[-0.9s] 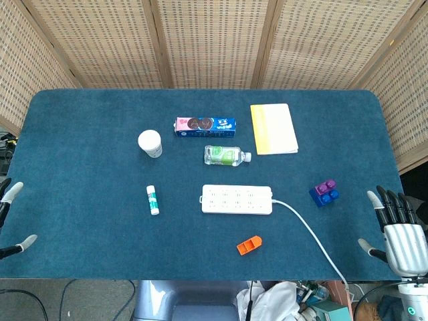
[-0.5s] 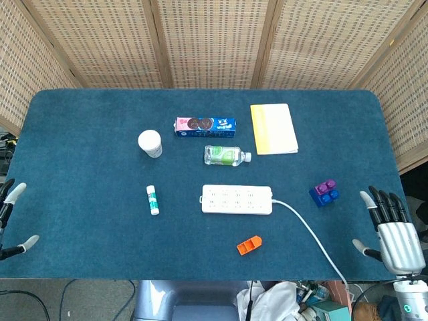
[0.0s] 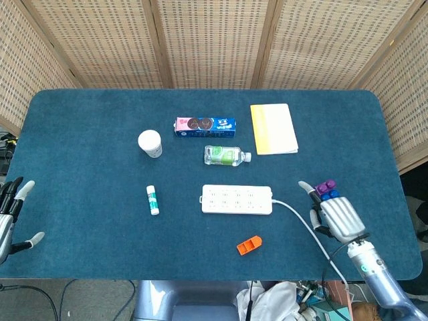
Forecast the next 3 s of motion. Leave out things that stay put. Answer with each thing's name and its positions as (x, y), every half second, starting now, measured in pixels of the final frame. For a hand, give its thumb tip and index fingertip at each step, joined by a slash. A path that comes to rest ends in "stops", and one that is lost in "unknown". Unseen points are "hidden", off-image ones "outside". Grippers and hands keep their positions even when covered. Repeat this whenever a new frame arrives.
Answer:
right robot hand: (312, 212)/(300, 183) (281, 208)/(266, 195) (277, 208)/(264, 197) (274, 207)/(262, 198) (271, 207)/(259, 198) stops

